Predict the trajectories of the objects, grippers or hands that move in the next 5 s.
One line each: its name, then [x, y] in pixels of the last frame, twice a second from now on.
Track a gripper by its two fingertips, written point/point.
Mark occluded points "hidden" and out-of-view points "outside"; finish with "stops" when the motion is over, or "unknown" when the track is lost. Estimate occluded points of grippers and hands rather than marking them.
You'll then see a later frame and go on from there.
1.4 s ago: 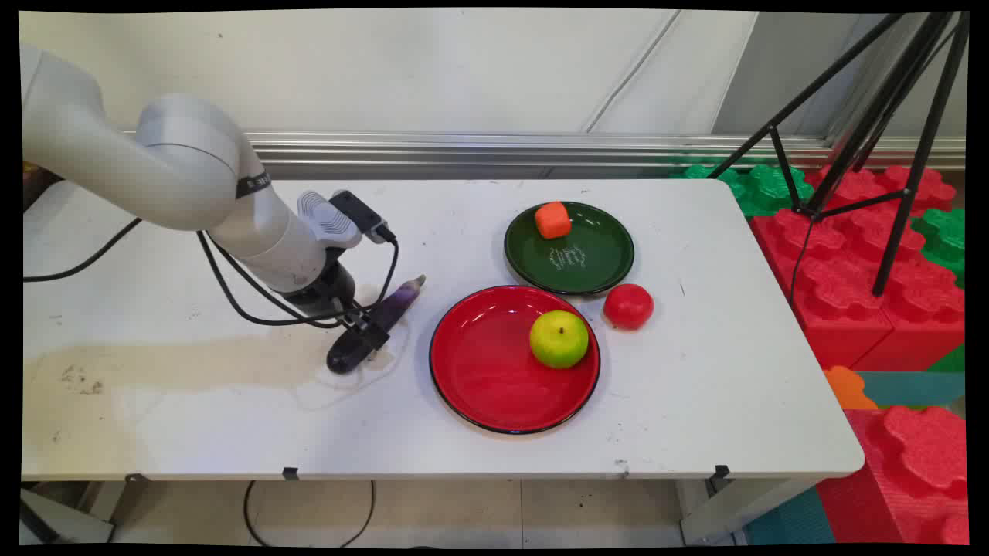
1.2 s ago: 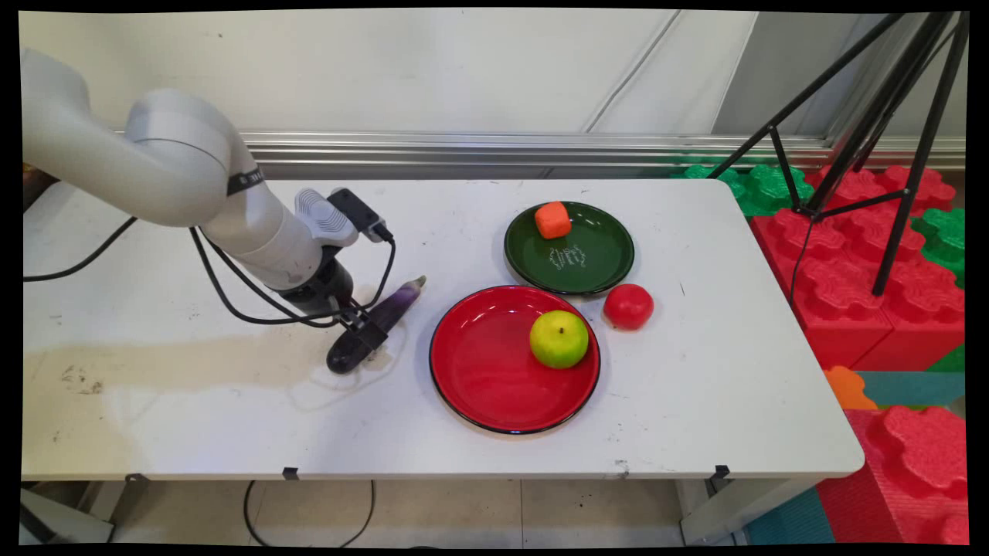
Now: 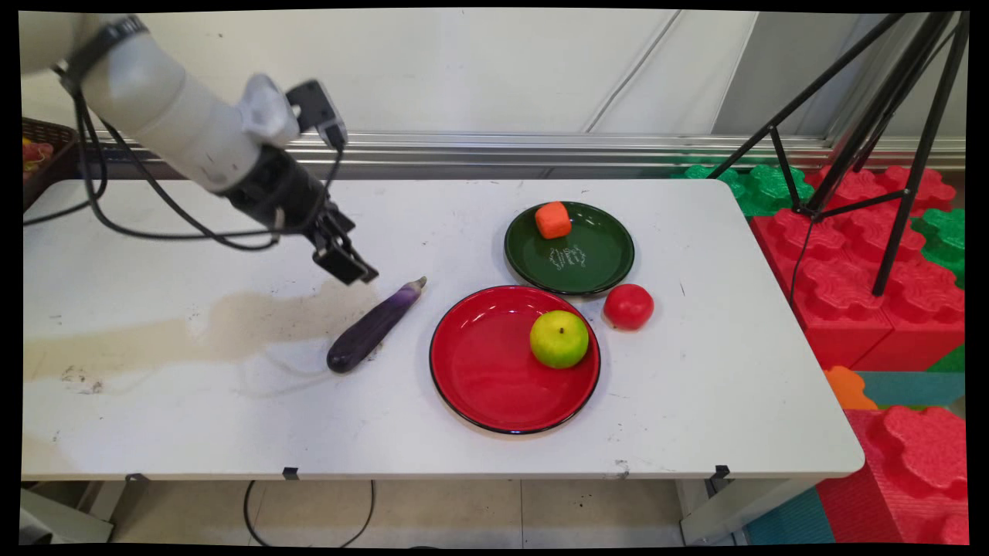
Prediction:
orange cube: [553, 219] [553, 219] [553, 219] [553, 219] [553, 219] [553, 219] [553, 219] [553, 219] [553, 221] [554, 214] [551, 185]
black two-finger gripper: [366, 281]/[377, 273] [371, 245]/[381, 237] [386, 209]/[396, 202] [437, 184]/[446, 176] [494, 178]/[500, 170] [547, 193]/[542, 180] [569, 212]/[557, 196] [574, 231]/[556, 212] [571, 233]/[553, 215] [571, 225]/[552, 209] [571, 192]/[552, 179]

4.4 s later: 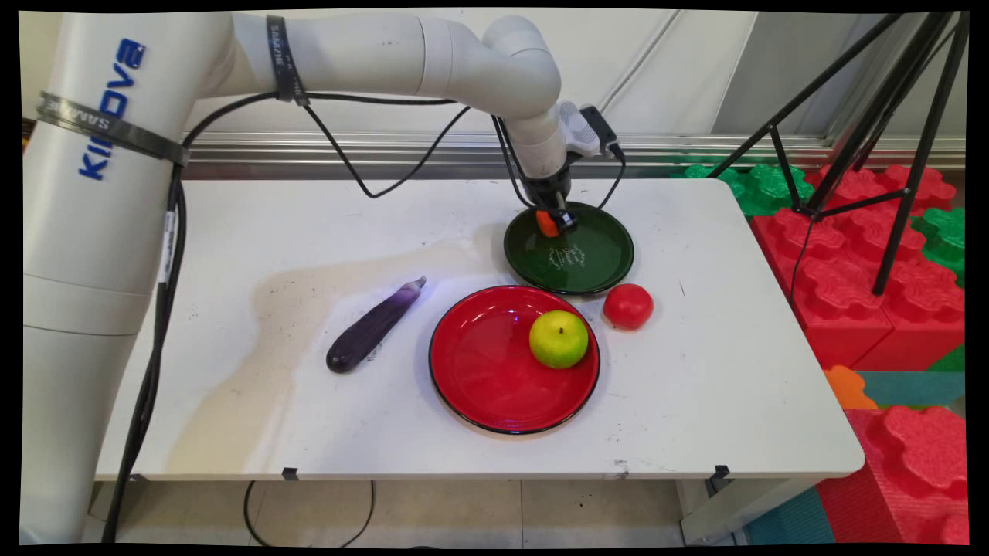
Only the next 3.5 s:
orange cube: [553, 219] [554, 193] [536, 157] [492, 168] [461, 192] [449, 224] [451, 251] [458, 265]
black two-finger gripper: [570, 230]/[552, 215] [573, 201]/[554, 187] [558, 164]/[540, 151] [514, 176]/[495, 162] [483, 203]/[465, 186] [470, 235]/[453, 218] [470, 262]/[453, 245] [476, 276]/[459, 259]

